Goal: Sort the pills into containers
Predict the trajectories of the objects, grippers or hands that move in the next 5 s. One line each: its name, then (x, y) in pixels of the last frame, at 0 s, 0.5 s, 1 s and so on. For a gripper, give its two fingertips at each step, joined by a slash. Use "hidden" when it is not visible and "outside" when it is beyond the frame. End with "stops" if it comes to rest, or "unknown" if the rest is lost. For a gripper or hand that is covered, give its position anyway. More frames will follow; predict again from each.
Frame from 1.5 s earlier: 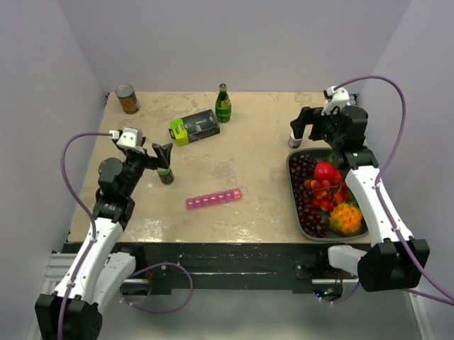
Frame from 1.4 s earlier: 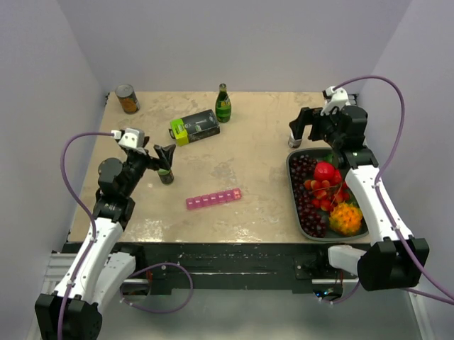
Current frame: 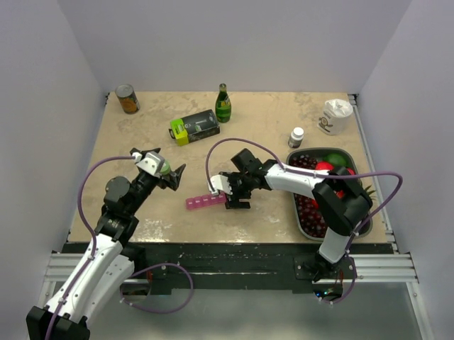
robot's left gripper: (160, 148)/(184, 163) (160, 148)/(184, 163) (161, 149)/(185, 164) (168, 152)/(190, 170) (186, 165)/(200, 188) (205, 180)/(214, 204) (212, 186)/(218, 210) (214, 190)/(217, 209) (216, 195)/(217, 206) stops
robot's right gripper: (234, 208)/(229, 189) (231, 205)/(227, 189) (228, 201)/(226, 192) (229, 202)/(227, 192) (241, 201)/(239, 191) (240, 202)/(238, 192) (240, 202)/(238, 193) (240, 203)/(237, 193) (240, 202)/(238, 193) (239, 202)/(237, 193) (238, 198)/(237, 187)

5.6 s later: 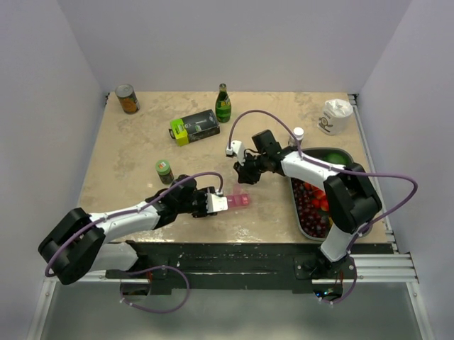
pink pill organizer: (221, 202) (223, 192) (225, 188) (225, 188) (225, 188) (223, 187) (219, 184) stops
robot's left gripper: (213, 197)/(214, 208) (214, 188)/(217, 199) (215, 186)/(218, 196) (216, 186)/(218, 196) (216, 186)/(218, 196) (213, 182)/(216, 192) (207, 169)/(217, 188) (159, 152)/(184, 158) (148, 165)/(170, 165) (153, 167)/(170, 167) (162, 167)/(176, 168)
robot's right gripper: (239, 182)/(240, 179) (254, 165)/(263, 149) (243, 182)/(243, 181) (236, 178)/(236, 177) (236, 178)/(237, 176) (241, 168)/(244, 158) (244, 174)/(246, 162) (247, 173)/(252, 152) (248, 172)/(253, 151) (247, 173)/(253, 152) (248, 180)/(250, 159)

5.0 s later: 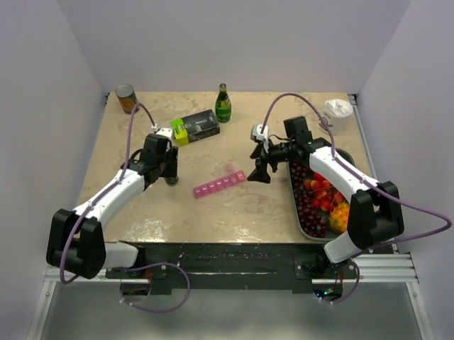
green pill bottle: (169, 175) (207, 166) (228, 164) (229, 168) (230, 179) (233, 189) (232, 191) (231, 190) (229, 186) (230, 186) (231, 190)
green bottle cap: hidden hidden (218, 159) (220, 165) (221, 177) (223, 188) (222, 189) (222, 189) (219, 186) (220, 184) (221, 189)
robot's left gripper: (160, 167)/(174, 169) (210, 159)/(220, 165) (217, 158)/(226, 162) (221, 161)/(229, 164) (198, 152)/(208, 169) (219, 179)/(221, 207) (224, 184)/(226, 202) (222, 184)/(227, 195) (215, 192)/(224, 185) (204, 187)/(219, 197) (216, 177)/(220, 205)
robot's right gripper: (247, 179)/(250, 158) (232, 183)/(233, 158) (229, 180)/(233, 158) (230, 178)/(231, 166) (234, 194)/(232, 181) (236, 200)/(233, 188) (236, 202)/(232, 190) (235, 200)/(232, 188) (232, 196)/(230, 183) (234, 195)/(232, 182) (235, 200)/(232, 188)

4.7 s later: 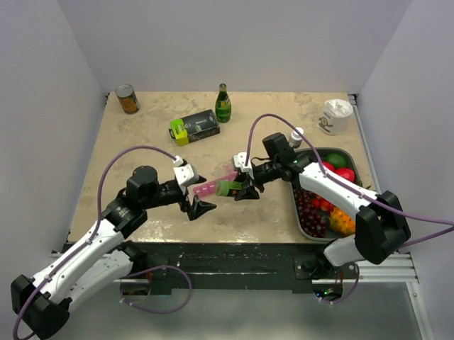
robot's left gripper: (206, 180)/(216, 204) (220, 179)/(222, 205) (224, 186)/(225, 202) (220, 187)/(227, 196) (220, 189)/(233, 189) (207, 183)/(222, 194) (214, 177)/(219, 205) (224, 179)/(226, 198) (223, 179)/(228, 191) (221, 186)/(230, 187) (209, 184)/(220, 187)

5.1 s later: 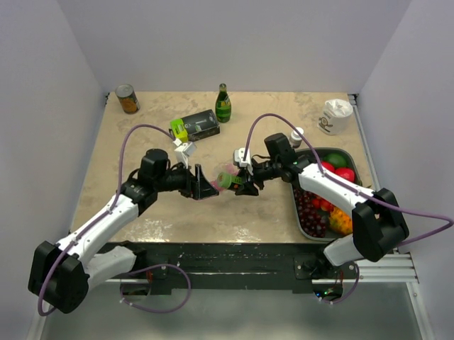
robot's left gripper: (207, 187)/(218, 191) (206, 164)/(215, 191) (223, 172)/(226, 198) (224, 173)/(226, 194) (225, 179)/(226, 194) (223, 183)/(229, 191) (222, 189)/(229, 187) (219, 190)/(231, 191) (206, 192)/(219, 201) (209, 175)/(217, 201) (220, 174)/(224, 199)

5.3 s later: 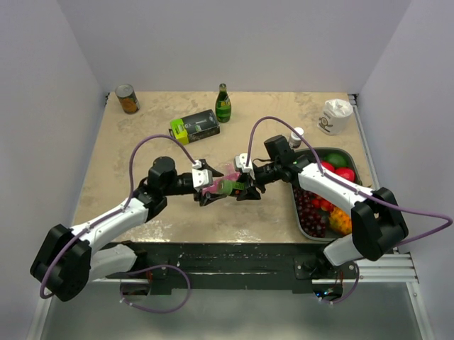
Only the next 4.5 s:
green pill bottle: (233, 188) (233, 187) (236, 188) (234, 187) (232, 186) (232, 185) (232, 184) (233, 183) (235, 180) (239, 174)
green bottle cap: (223, 186) (224, 186) (226, 186) (225, 186) (222, 185) (222, 184) (217, 182) (199, 178) (162, 178) (147, 181)
robot's left gripper: (223, 175)/(226, 195) (225, 178)/(228, 191) (225, 185)/(232, 185) (221, 186)/(228, 182) (219, 187)/(225, 182) (219, 185)/(225, 177) (216, 185)/(223, 177) (196, 177)/(204, 170) (153, 184)/(162, 176) (138, 183)/(149, 174)
robot's right gripper: (237, 198)/(235, 186) (237, 198)/(235, 185) (240, 197)/(239, 185) (238, 196)/(237, 184) (236, 196)/(235, 183) (235, 194)/(234, 182) (235, 194)/(234, 181) (236, 192)/(236, 180) (239, 189)/(238, 177) (241, 185)/(241, 173)

